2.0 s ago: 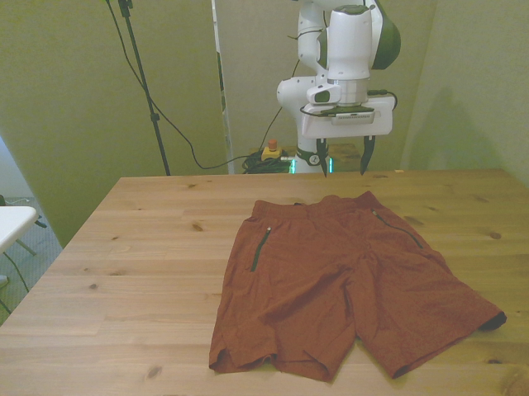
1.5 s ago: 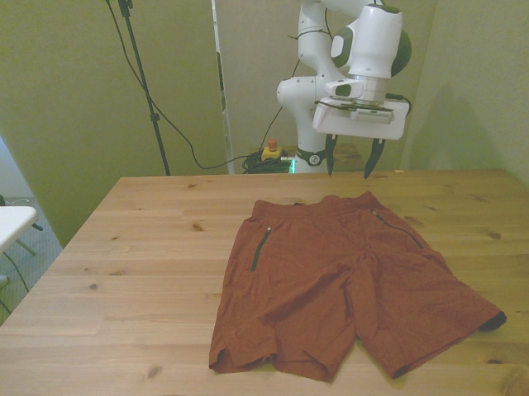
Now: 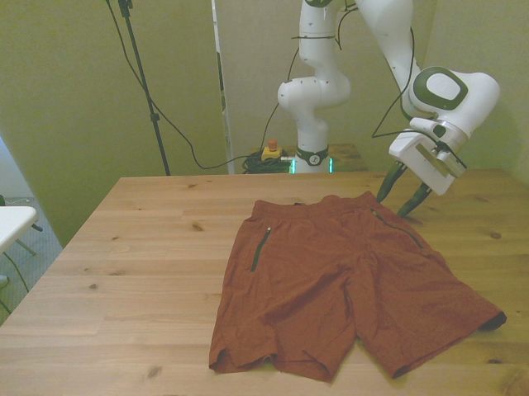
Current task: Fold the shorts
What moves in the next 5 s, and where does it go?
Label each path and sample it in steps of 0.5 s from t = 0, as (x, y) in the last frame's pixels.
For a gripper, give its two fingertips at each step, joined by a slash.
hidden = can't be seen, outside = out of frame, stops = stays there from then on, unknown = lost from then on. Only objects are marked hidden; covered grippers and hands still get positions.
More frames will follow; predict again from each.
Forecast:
rust-red shorts: (340, 290) (340, 289) (340, 289) (341, 289) (341, 289) (341, 289) (337, 288) (333, 287) (327, 285) (314, 284) (308, 287)
gripper: (381, 199)/(400, 214) (360, 198)/(377, 215) (369, 201)/(386, 217) (371, 207)/(382, 217) (373, 210)/(378, 214) (377, 212)/(377, 212) (363, 196)/(363, 196) (330, 198)/(330, 198) (312, 196)/(312, 196) (280, 187)/(280, 187) (270, 202)/(270, 202)

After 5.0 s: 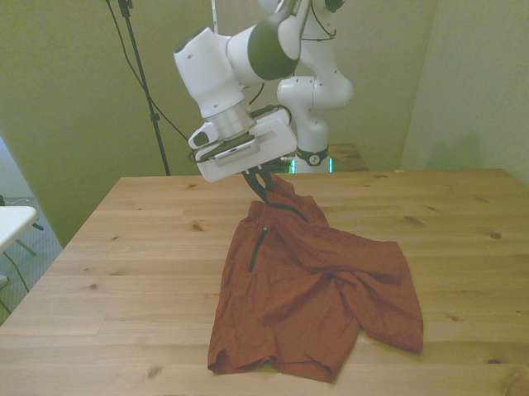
gripper: (270, 202)/(270, 202) (255, 203)/(264, 198) (246, 174)/(269, 164) (333, 187)/(372, 185) (371, 213)/(393, 220) (386, 223)/(396, 234) (362, 224)/(375, 237) (345, 233)/(362, 247) (372, 211)/(391, 221) (344, 199)/(360, 206) (343, 231)/(357, 238)

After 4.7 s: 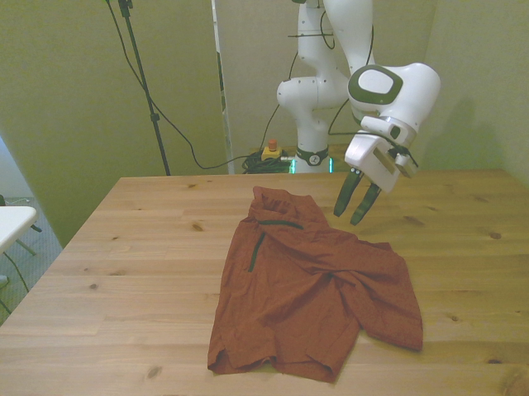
rust-red shorts: (306, 290) (306, 290) (306, 290) (306, 290) (306, 290) (306, 290) (308, 288) (302, 281) (293, 288) (287, 292) (285, 293)
gripper: (339, 211)/(354, 219) (343, 234)/(358, 242) (336, 249)/(354, 259) (344, 254)/(362, 263) (348, 257)/(358, 262) (352, 259)/(354, 260) (356, 251)/(358, 253) (326, 215)/(326, 215) (290, 220)/(290, 220) (281, 248)/(281, 248) (269, 261)/(269, 261)

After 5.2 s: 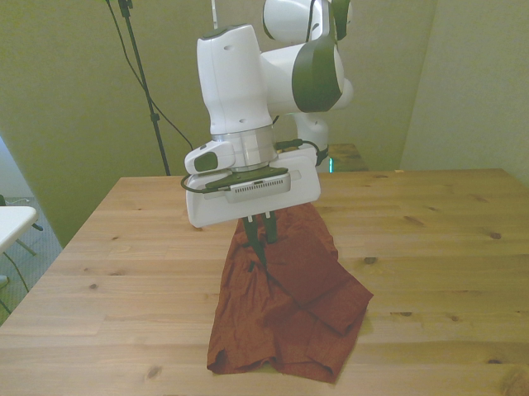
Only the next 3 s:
rust-red shorts: (284, 294) (282, 297) (273, 303) stops
gripper: (266, 265)/(266, 265) (243, 268)/(243, 268) (227, 292)/(227, 292) (232, 301)/(234, 300) (219, 301)/(241, 288) (235, 245)/(282, 235) (314, 169)/(367, 162)

